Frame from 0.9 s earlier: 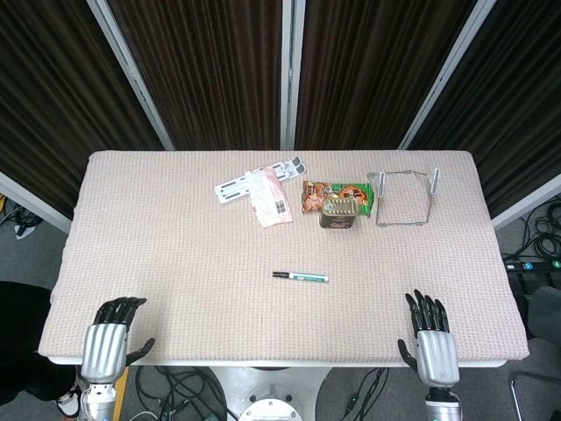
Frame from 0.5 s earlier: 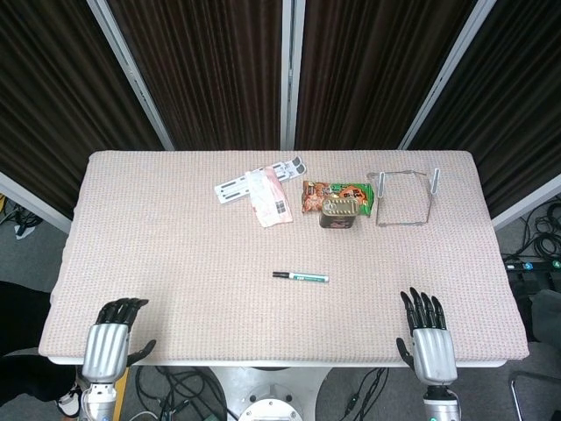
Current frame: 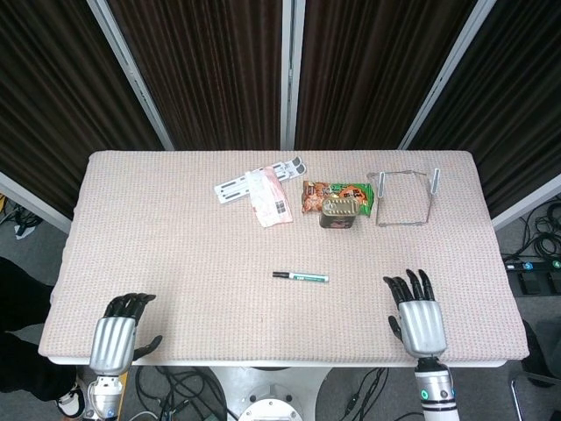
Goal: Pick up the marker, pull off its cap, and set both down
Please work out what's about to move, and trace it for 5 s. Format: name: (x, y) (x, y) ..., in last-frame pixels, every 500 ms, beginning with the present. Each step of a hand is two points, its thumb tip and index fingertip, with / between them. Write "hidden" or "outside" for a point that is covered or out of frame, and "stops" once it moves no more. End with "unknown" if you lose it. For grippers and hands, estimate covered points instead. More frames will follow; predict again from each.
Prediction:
white and green marker: (304, 277) (304, 277) (304, 277) (304, 277) (304, 278) (305, 279) (307, 273) (313, 254) (301, 256) (295, 249) (288, 242)
black marker cap: (280, 275) (280, 275) (280, 275) (280, 275) (280, 277) (281, 280) (283, 274) (287, 253) (273, 256) (268, 249) (260, 243)
left robot hand: (160, 337)/(155, 296) (161, 337)/(156, 297) (162, 339)/(157, 298) (160, 340)/(156, 300) (159, 341)/(154, 301) (159, 341)/(154, 301) (159, 334)/(154, 295) (167, 306)/(162, 267) (207, 275)/(204, 240) (229, 263)/(226, 237) (245, 256)/(243, 232)
right robot hand: (391, 317)/(385, 278) (357, 294)/(348, 269) (327, 282)/(321, 267) (320, 282)/(314, 267) (315, 283)/(310, 268) (315, 283)/(310, 268) (318, 277)/(313, 263) (324, 258)/(320, 244) (313, 260)/(308, 245) (307, 253)/(303, 238) (299, 246)/(295, 232)

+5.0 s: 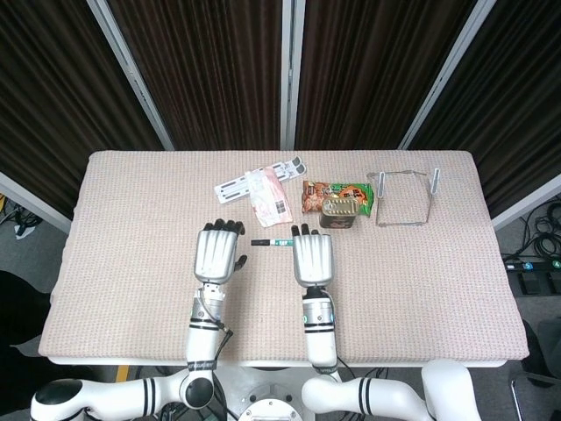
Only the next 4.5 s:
white and green marker: (288, 242) (280, 244) (280, 245) (277, 246) (276, 246) (276, 246) (287, 246) (304, 260) (314, 270) (313, 272)
black marker cap: (260, 243) (252, 244) (252, 245) (250, 246) (248, 246) (248, 246) (238, 246) (231, 264) (226, 275) (225, 275)
left robot hand: (245, 256)/(243, 232) (250, 251)/(247, 233) (242, 251)/(240, 236) (244, 249)/(243, 238) (245, 249)/(244, 239) (245, 249)/(245, 239) (235, 248)/(234, 239) (227, 267)/(226, 253) (217, 279)/(215, 253) (210, 278)/(207, 243)
right robot hand: (299, 246)/(295, 232) (291, 248)/(286, 233) (292, 249)/(287, 233) (288, 249)/(283, 234) (287, 249)/(281, 234) (286, 250)/(280, 235) (299, 250)/(294, 235) (316, 264)/(312, 249) (328, 273)/(325, 255) (331, 274)/(328, 251)

